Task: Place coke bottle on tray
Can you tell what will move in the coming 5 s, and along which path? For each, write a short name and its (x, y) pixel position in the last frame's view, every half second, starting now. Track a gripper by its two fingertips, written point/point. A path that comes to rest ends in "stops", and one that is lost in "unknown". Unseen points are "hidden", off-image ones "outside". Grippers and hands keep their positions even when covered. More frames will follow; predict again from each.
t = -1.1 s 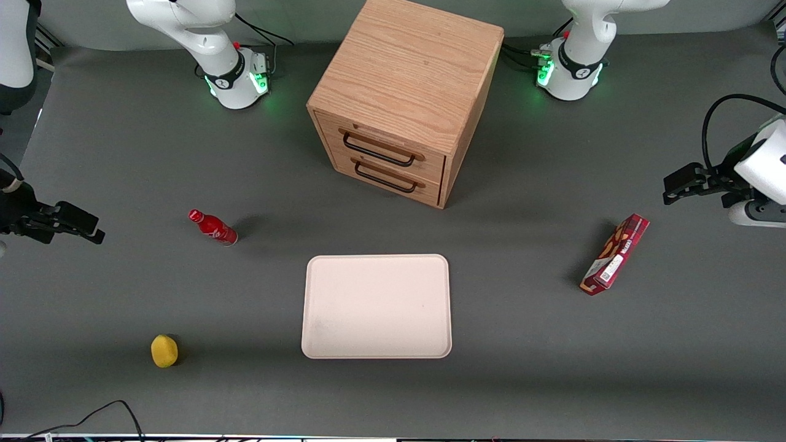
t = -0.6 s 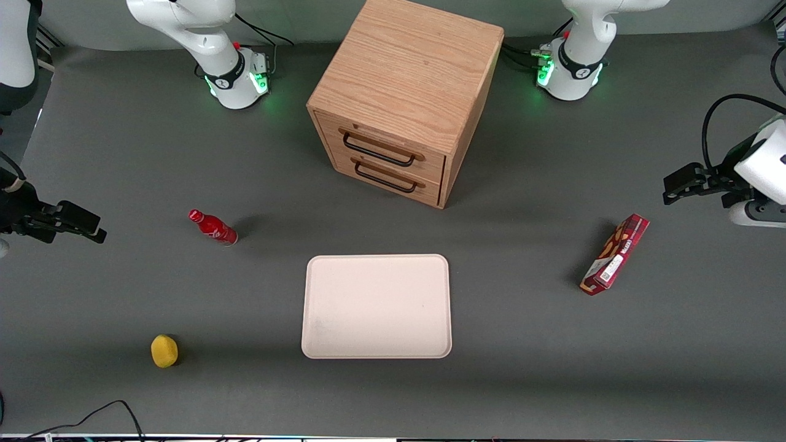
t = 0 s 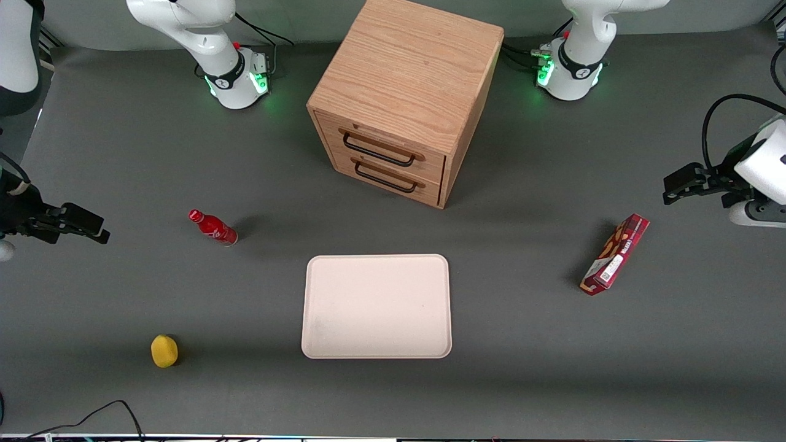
red coke bottle: (215, 228) (215, 228) (215, 228) (215, 228) (215, 228) (215, 228) (215, 228) (215, 228) (218, 230) (224, 232) (243, 247)
gripper: (61, 239)/(107, 239) (69, 239)/(114, 239) (71, 239)/(116, 239) (92, 243)/(134, 242) (153, 270)/(190, 267) (168, 243)/(201, 241) (170, 234)/(198, 231) (186, 228)/(212, 226) (192, 220)/(213, 218) (198, 219)/(209, 218) (219, 236)/(230, 234)

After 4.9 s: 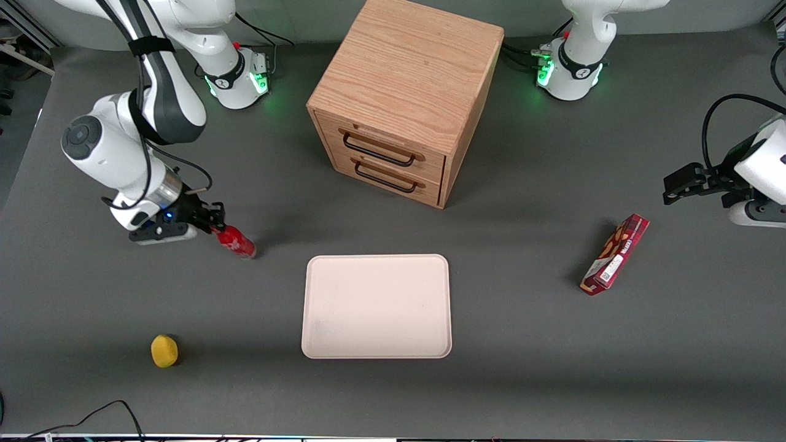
red coke bottle: (235, 241) (291, 281) (321, 318) (318, 326) stops
gripper: (213, 231)/(225, 230) (272, 274)/(285, 273) (307, 311)/(319, 310) (301, 316)/(314, 315) (286, 319)/(320, 316) (231, 311)/(273, 310) (153, 285)/(198, 284) (141, 263)/(185, 263) (73, 245)/(117, 244) (58, 225)/(106, 222) (48, 218)/(95, 215)

